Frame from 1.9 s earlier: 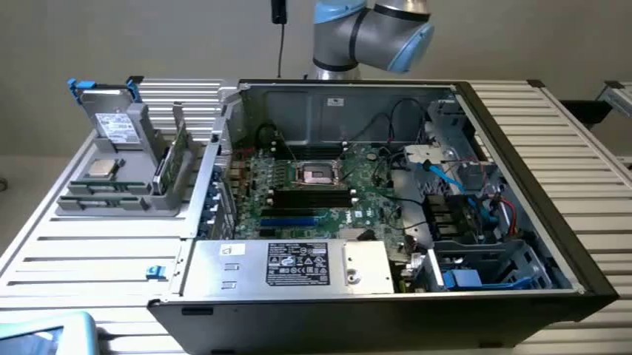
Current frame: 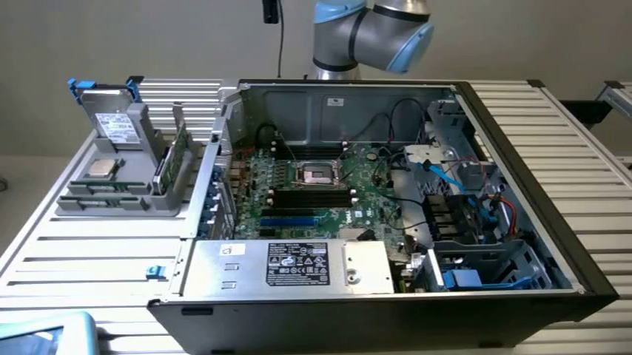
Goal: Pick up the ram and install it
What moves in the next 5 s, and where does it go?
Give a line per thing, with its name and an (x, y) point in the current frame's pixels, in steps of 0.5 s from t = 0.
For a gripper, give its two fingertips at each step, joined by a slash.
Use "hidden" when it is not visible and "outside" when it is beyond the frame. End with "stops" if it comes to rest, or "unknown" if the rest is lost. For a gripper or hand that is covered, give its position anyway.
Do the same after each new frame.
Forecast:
black robot gripper: (272, 23)/(272, 22) (257, 23)/(258, 22) (238, 23)/(239, 22) (217, 23)/(219, 22) (196, 23)/(199, 22) (175, 23)/(178, 22) (154, 23)/(157, 21) (133, 23)/(136, 21) (113, 24)/(116, 22) (92, 26)/(96, 23) (71, 27)/(76, 24)

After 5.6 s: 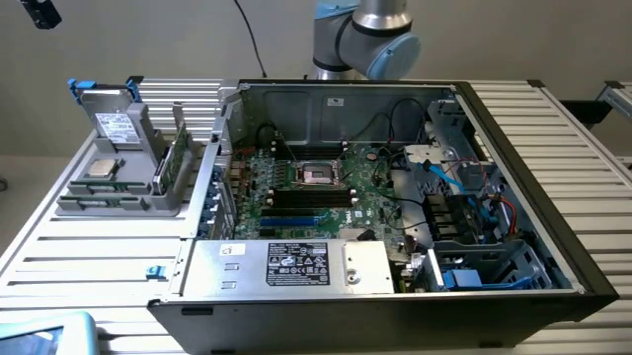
black robot gripper: (46, 29)/(51, 26) (36, 36)/(41, 33) (32, 43)/(37, 40) (32, 51)/(37, 48) (31, 59)/(36, 56) (31, 66)/(36, 63) (33, 72)/(38, 69) (35, 78)/(40, 75) (38, 84)/(43, 81) (42, 90)/(47, 87) (47, 96)/(52, 93)

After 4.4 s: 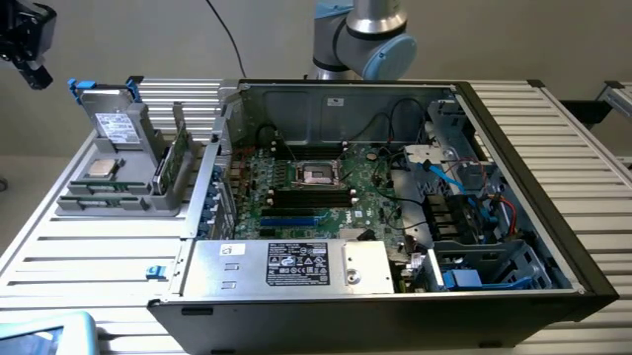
black robot gripper: (41, 89)/(46, 86) (46, 95)/(51, 92) (50, 100)/(55, 97) (54, 103)/(59, 100) stops

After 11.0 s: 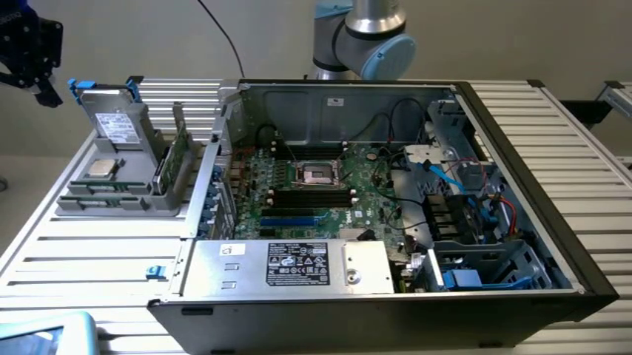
black robot gripper: (51, 106)/(56, 104) (51, 107)/(56, 104) (50, 108)/(54, 105) (49, 108)/(53, 106) (49, 108)/(53, 106) (49, 108)/(53, 106) (48, 109)/(54, 105) (44, 113)/(58, 100) (43, 118)/(61, 100) (45, 123)/(63, 103) (47, 128)/(66, 107)

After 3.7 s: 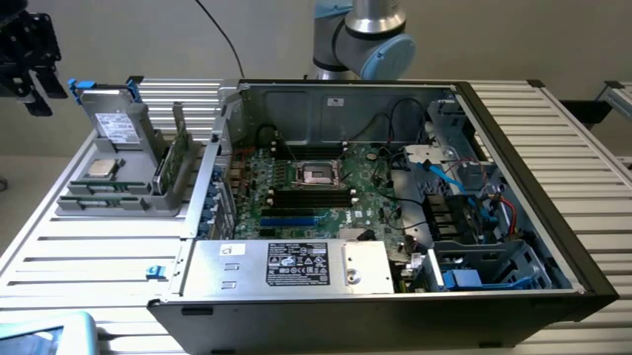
black robot gripper: (42, 114)/(59, 98) (44, 120)/(62, 101) (45, 125)/(64, 105) (49, 130)/(67, 109) (53, 135)/(71, 114) (57, 139)/(74, 118) (61, 144)/(77, 123) (64, 149)/(81, 128) (68, 154)/(84, 133) (73, 159)/(88, 138) (74, 163)/(89, 142)

